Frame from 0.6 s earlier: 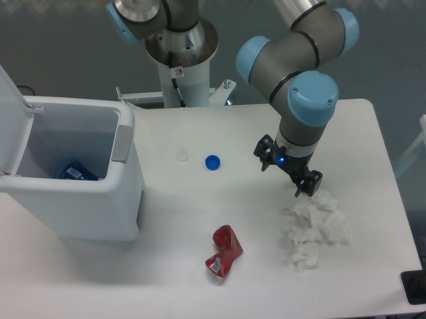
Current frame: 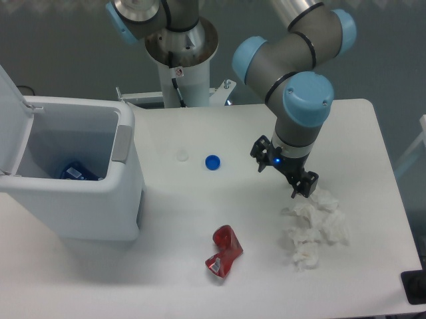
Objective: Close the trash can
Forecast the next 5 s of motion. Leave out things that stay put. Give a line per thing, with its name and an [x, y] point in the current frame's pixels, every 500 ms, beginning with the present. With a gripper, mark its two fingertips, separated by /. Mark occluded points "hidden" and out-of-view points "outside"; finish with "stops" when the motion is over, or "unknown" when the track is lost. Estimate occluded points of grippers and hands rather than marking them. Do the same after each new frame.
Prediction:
gripper: [299, 193]/[268, 169] [296, 179]/[263, 157] [274, 161]/[243, 148] [197, 121]/[193, 120] [84, 84]/[84, 84] outside outside outside outside outside outside

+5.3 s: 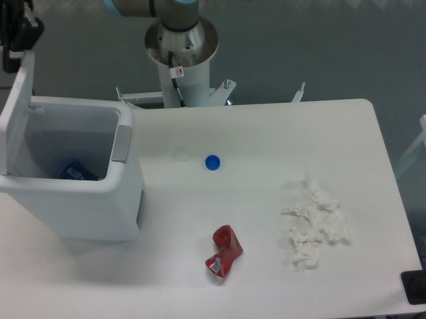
white trash can lid: [16, 112] [29, 119] [42, 128] [50, 134] [56, 139] stops
gripper: [7, 70]/[7, 70] [39, 81]/[39, 81] [65, 96]/[65, 96] [89, 120]/[89, 120] [102, 127]/[102, 127] [105, 136]/[105, 136] [105, 137]/[105, 137] [108, 139]/[108, 139] [107, 137]/[107, 137] [211, 163]/[182, 155] [304, 196]/[259, 187]

